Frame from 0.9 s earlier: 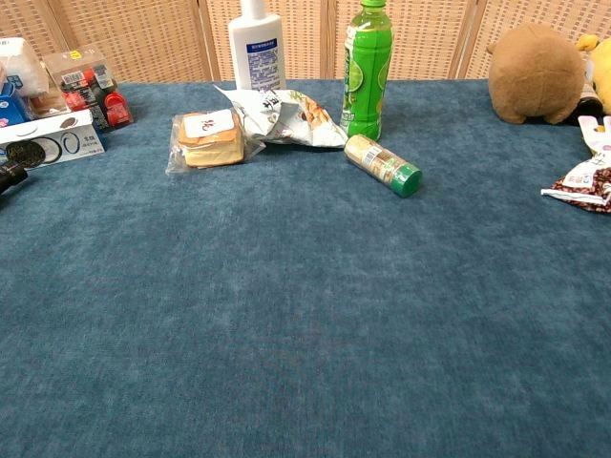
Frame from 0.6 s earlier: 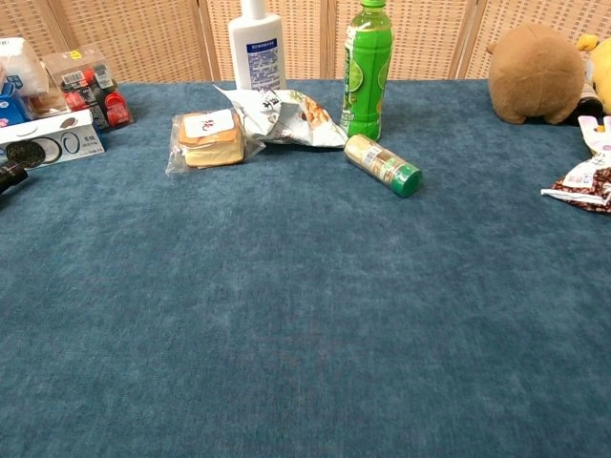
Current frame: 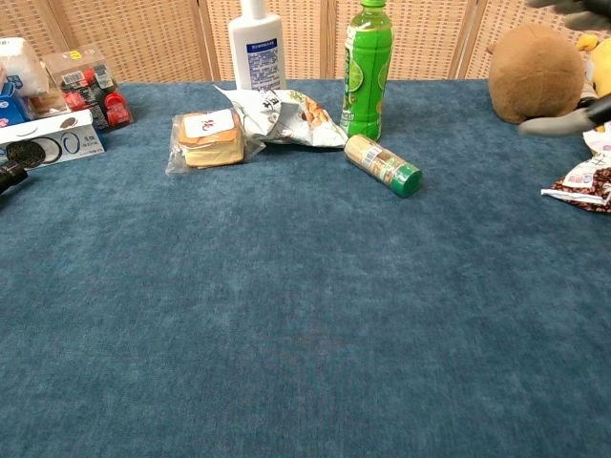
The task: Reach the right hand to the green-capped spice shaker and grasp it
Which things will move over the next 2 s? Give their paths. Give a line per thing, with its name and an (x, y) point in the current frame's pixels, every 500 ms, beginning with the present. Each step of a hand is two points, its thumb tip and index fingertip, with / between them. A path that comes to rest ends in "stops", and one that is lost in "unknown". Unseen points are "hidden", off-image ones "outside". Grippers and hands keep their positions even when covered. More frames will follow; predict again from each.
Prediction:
right robot hand: (521, 127)/(529, 3) (423, 166)/(432, 63) (376, 193)/(386, 108) (374, 186)/(385, 117) (372, 188)/(382, 153)

